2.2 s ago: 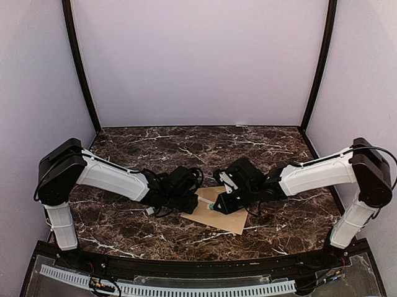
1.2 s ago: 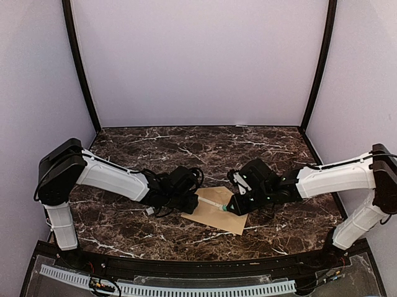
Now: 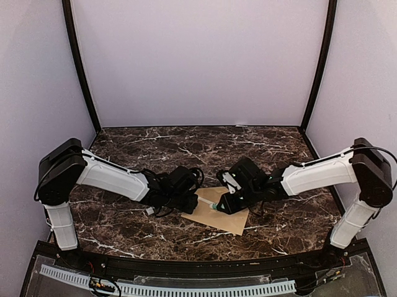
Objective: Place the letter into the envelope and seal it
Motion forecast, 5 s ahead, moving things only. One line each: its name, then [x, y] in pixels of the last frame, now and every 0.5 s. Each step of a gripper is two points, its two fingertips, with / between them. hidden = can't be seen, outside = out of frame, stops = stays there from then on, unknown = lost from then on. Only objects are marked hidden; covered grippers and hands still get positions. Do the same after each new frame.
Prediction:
white and green glue stick: [220, 207] [222, 198] [229, 207] [230, 212] [224, 210] [218, 209] [227, 189] [232, 179] [230, 180] [228, 183] [226, 184]
robot's left gripper: [188, 201]/[197, 204] [190, 201]/[199, 204] [190, 201]/[199, 204] [190, 201]/[199, 204] [190, 201]/[199, 204] [190, 201]/[199, 204] [179, 185]/[196, 189] [185, 173]/[200, 171] [215, 178]/[225, 174] [219, 175]/[224, 171] [220, 177]/[223, 175]
robot's right gripper: [219, 208]/[223, 206] [221, 199]/[225, 197] [233, 211]/[237, 210] [229, 213]/[233, 211] [222, 211]/[227, 210] [217, 209]/[221, 208] [225, 191]/[229, 189] [235, 184]/[237, 183] [231, 183]/[232, 181] [229, 186]/[230, 183] [228, 186]/[229, 184]

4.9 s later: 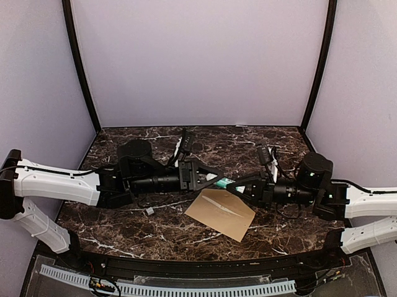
white and green glue stick: [226, 183] [226, 188] [230, 194] [233, 200] [234, 203] [234, 206] [236, 204] [246, 193] [256, 180] [248, 183] [238, 187]
robot's left gripper: [220, 177]/[223, 175] [220, 181]/[222, 180] [227, 186]/[229, 185] [232, 193]/[236, 192] [233, 193]/[236, 193] [233, 200]/[236, 199] [234, 199]/[238, 198] [211, 195]/[224, 194] [195, 218]/[205, 216] [195, 222]/[202, 221] [204, 220]/[208, 219]
robot's right gripper: [228, 186]/[229, 184] [228, 194]/[230, 189] [224, 209]/[227, 201] [222, 215]/[224, 210] [223, 217]/[225, 211] [225, 215]/[227, 208] [225, 216]/[226, 213] [239, 195]/[242, 194] [248, 186]/[251, 185] [240, 188]/[244, 188] [231, 194]/[234, 192]

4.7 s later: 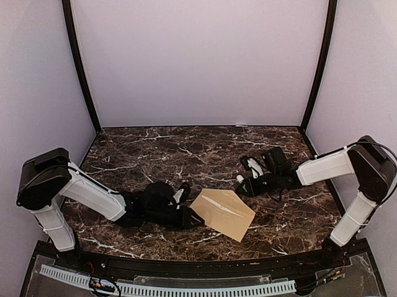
white and green glue stick: [244, 184] [234, 190] [231, 198] [230, 200] [231, 204] [231, 205] [230, 204] [229, 204] [227, 205] [223, 205] [232, 204]
robot's left gripper: [199, 224]/[204, 222] [203, 222]/[207, 222] [204, 222]/[207, 221] [204, 222]/[207, 221] [205, 220]/[208, 219] [213, 198]/[216, 197] [214, 205]/[214, 205] stops
robot's right gripper: [237, 191]/[241, 190] [226, 197]/[229, 195] [224, 205]/[226, 204] [223, 208]/[225, 206] [224, 211]/[226, 210] [224, 211]/[226, 210] [224, 210]/[226, 210] [216, 208]/[219, 208] [220, 211]/[222, 210] [215, 211]/[218, 210] [225, 209]/[228, 209]

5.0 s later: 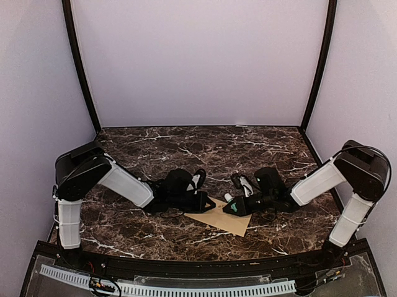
white and green glue stick: [233, 204] [226, 201] [224, 205] [226, 206] [225, 205] [225, 205] [224, 203] [232, 202] [247, 190] [243, 196] [236, 198]
robot's left gripper: [214, 206]/[214, 206] [214, 206]/[214, 206] [214, 206]/[214, 206] [214, 206]/[214, 206] [214, 206]/[214, 206] [212, 206]/[213, 206] [212, 206]/[213, 206] [204, 195]/[209, 194] [194, 168]/[207, 169] [222, 182]/[231, 192] [224, 183]/[235, 192]
robot's right gripper: [225, 209]/[228, 209] [217, 206]/[220, 206] [216, 212]/[219, 211] [219, 211]/[222, 211] [215, 210]/[218, 210] [222, 211]/[225, 210] [214, 208]/[217, 207] [224, 208]/[227, 207] [235, 195]/[236, 193] [228, 204]/[227, 200] [218, 208]/[217, 204]

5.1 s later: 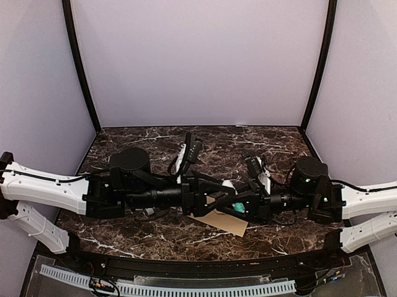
white and green glue stick: [234, 198] [231, 198] [230, 200] [227, 200] [224, 199] [221, 198] [222, 192] [223, 185] [224, 186] [225, 187] [227, 190]
robot's left gripper: [224, 184]/[234, 193] [229, 186]/[233, 190] [230, 186]/[232, 188] [216, 173]/[218, 175] [219, 182]/[221, 184] [220, 184]/[222, 186] [221, 186]/[227, 193] [227, 187]/[231, 192] [230, 184]/[231, 187] [231, 184]/[232, 185] [234, 190]/[235, 192]
robot's right gripper: [217, 207]/[216, 203] [214, 207]/[213, 203] [214, 206]/[213, 202] [232, 209]/[229, 197] [224, 220]/[221, 212] [224, 216]/[223, 212] [227, 205]/[225, 201] [226, 204]/[224, 200] [224, 205]/[223, 202] [235, 211]/[230, 203] [233, 214]/[229, 208]

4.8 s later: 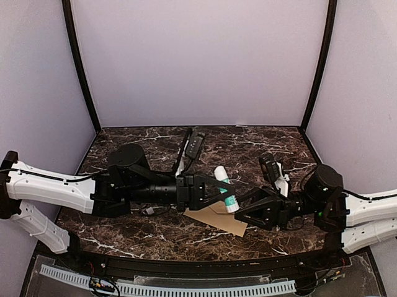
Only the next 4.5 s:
white and green glue stick: [226, 189] [228, 192] [218, 180] [208, 174] [202, 178] [204, 182] [203, 185] [204, 187] [204, 186] [200, 168]
robot's left gripper: [233, 187]/[234, 189] [234, 190]/[235, 192] [226, 179]/[229, 180] [209, 176]/[214, 176] [208, 179]/[213, 179] [211, 181]/[212, 182] [211, 183]/[210, 185] [213, 185]/[211, 187] [212, 182]/[211, 185] [206, 168]/[209, 169]
robot's right gripper: [235, 214]/[229, 206] [232, 213]/[229, 209] [223, 197]/[224, 194] [207, 190]/[211, 188] [201, 193]/[212, 186] [220, 201]/[219, 190] [219, 207]/[212, 198] [210, 211]/[205, 206] [208, 207]/[206, 204] [199, 187]/[202, 185]

